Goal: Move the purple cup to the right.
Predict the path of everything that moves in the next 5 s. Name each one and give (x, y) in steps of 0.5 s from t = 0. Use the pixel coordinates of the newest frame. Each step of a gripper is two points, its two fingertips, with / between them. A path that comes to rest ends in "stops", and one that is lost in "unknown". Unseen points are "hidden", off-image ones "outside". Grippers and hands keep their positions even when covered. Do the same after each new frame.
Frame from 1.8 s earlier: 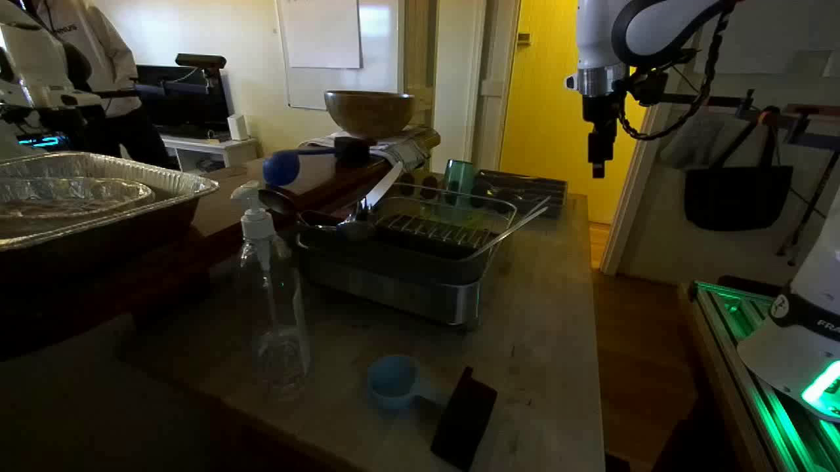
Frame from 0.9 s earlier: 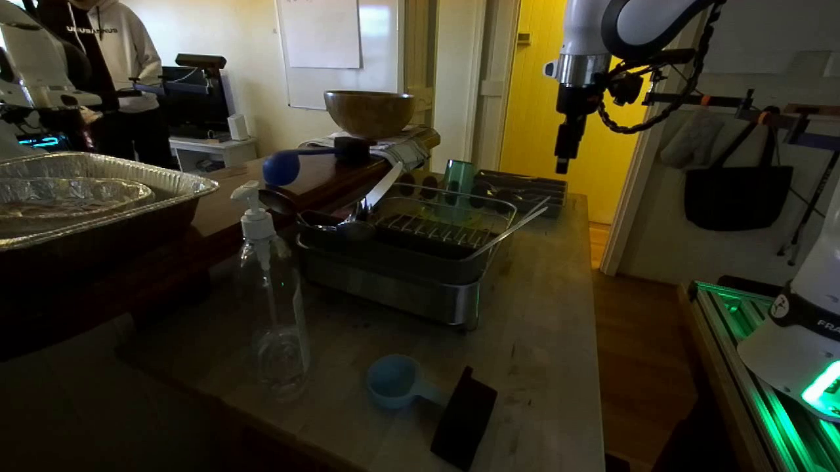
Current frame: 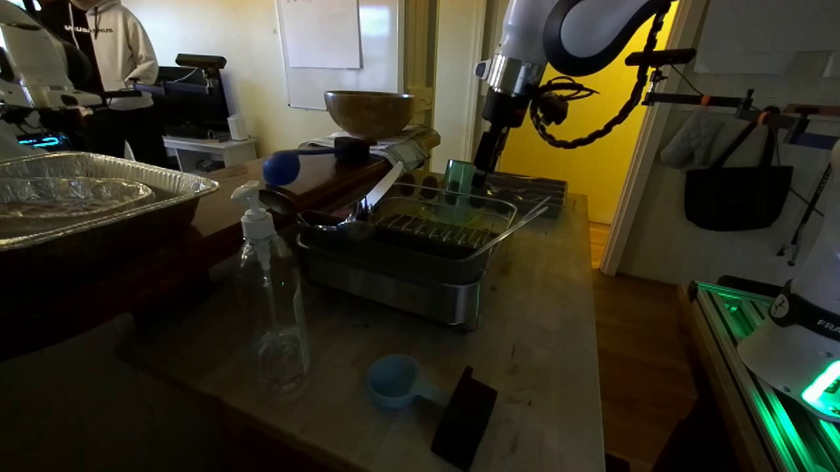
gripper: (487, 172)/(478, 186) (486, 172)/(476, 186) (455, 184)/(434, 189) (418, 192)/(388, 192) (388, 194)/(353, 192) (370, 205)/(333, 201) (361, 215)/(324, 211) (351, 219)/(326, 217) (361, 219)/(324, 218) (362, 225)/(331, 224) (360, 223)/(332, 223)

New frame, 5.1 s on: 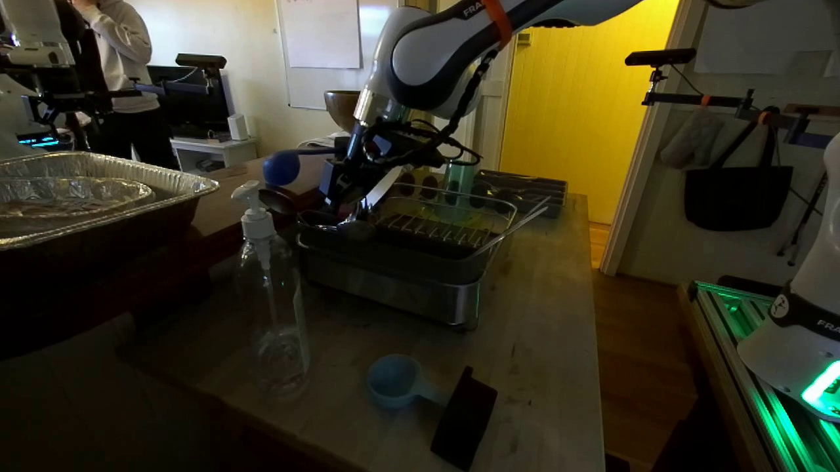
purple cup: hidden hidden hidden (423, 156) (470, 154) (513, 160) (538, 157) (528, 162) (521, 174) (515, 187) (512, 195)
gripper: (360, 220)/(333, 219) (359, 184)/(336, 181) (386, 155)/(370, 151) (429, 143)/(421, 139) (474, 144)/(470, 141) (515, 149)/(513, 148) (542, 146)/(538, 146) (535, 152)/(527, 149) (527, 164)/(517, 161) (527, 175)/(515, 172) (524, 191)/(512, 189)

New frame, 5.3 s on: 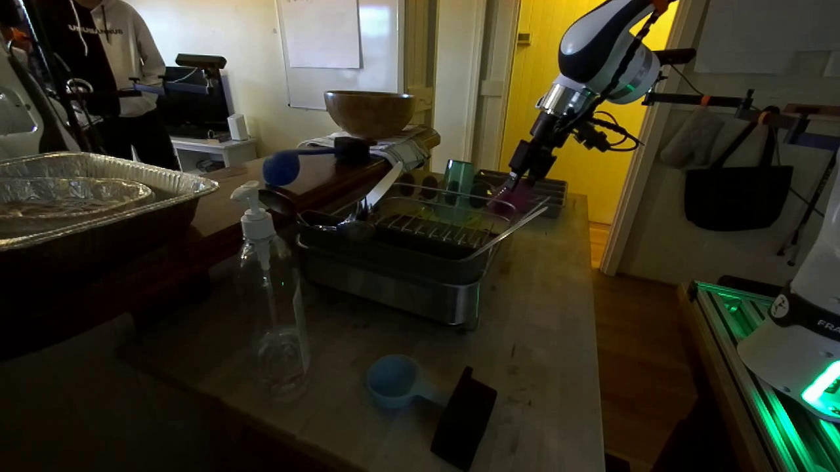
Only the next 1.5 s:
gripper: (523, 193)/(510, 191) (516, 178)/(498, 174) (514, 162)/(496, 158) (521, 146)/(505, 145)

